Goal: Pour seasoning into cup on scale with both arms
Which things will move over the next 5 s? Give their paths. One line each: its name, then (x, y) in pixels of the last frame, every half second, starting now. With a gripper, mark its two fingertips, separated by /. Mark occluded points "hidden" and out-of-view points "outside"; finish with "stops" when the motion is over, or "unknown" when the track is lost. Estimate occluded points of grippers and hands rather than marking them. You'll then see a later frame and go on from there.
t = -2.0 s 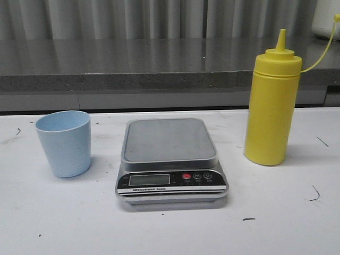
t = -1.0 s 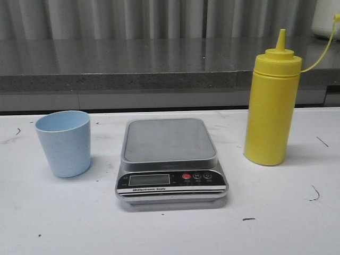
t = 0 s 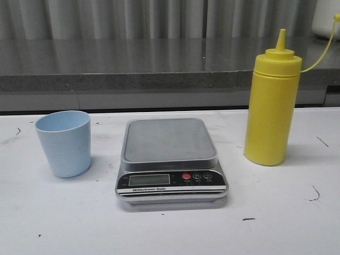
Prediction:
light blue cup: (65, 143) (65, 143) (65, 143) (65, 143) (65, 143) (65, 143) (65, 143) (65, 143) (65, 143) (84, 125) (104, 106)
robot's left gripper: outside outside outside outside outside outside outside (57, 60)/(87, 65) (84, 137)/(104, 147) (88, 153)/(99, 159) (91, 138)/(92, 138)

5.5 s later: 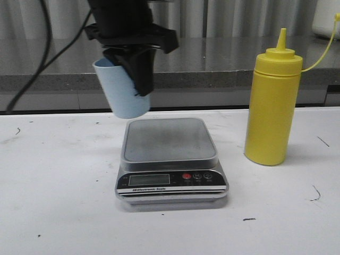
light blue cup: (123, 87) (157, 111) (160, 113) stops
robot's left gripper: (143, 94)/(144, 95) (176, 118)/(178, 118) (171, 110)/(190, 117) (171, 78)/(197, 84) (143, 42)/(148, 42) (30, 40)/(30, 40) outside outside stops

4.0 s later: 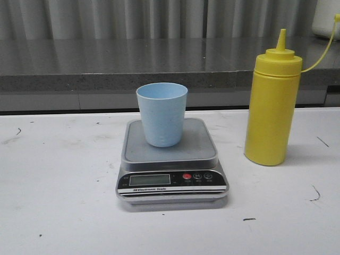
yellow squeeze bottle: (273, 105) (273, 105) (273, 105) (273, 105) (273, 105) (273, 105) (273, 105) (273, 105) (271, 99) (268, 89) (244, 44)
robot's right gripper: outside outside outside outside outside (325, 121)/outside (254, 130)/(292, 126) (242, 134)/(277, 134) (233, 118)/(266, 118) (235, 110)/(263, 108) (228, 81)/(242, 56)

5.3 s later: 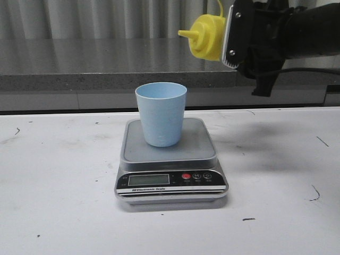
yellow squeeze bottle: (234, 40) (228, 12) (213, 13) (242, 1) (255, 16) (263, 38) (264, 70) (264, 101) (266, 102) stops
robot's right gripper: (229, 67)/(234, 37) (223, 18)/outside (208, 19)/outside (213, 13)/outside (216, 32)/(243, 35) (244, 68)/(276, 68) (239, 107)/(269, 106) (235, 103)/(266, 102) (236, 113)/(273, 111) (261, 158)/(302, 156) (302, 81)/(304, 81)

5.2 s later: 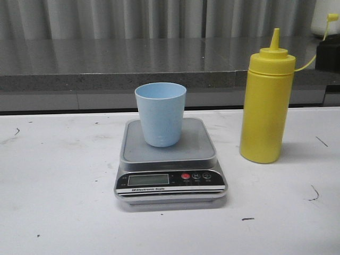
robot's right gripper: (316, 49)/(316, 49) outside outside outside outside outside outside outside outside outside outside

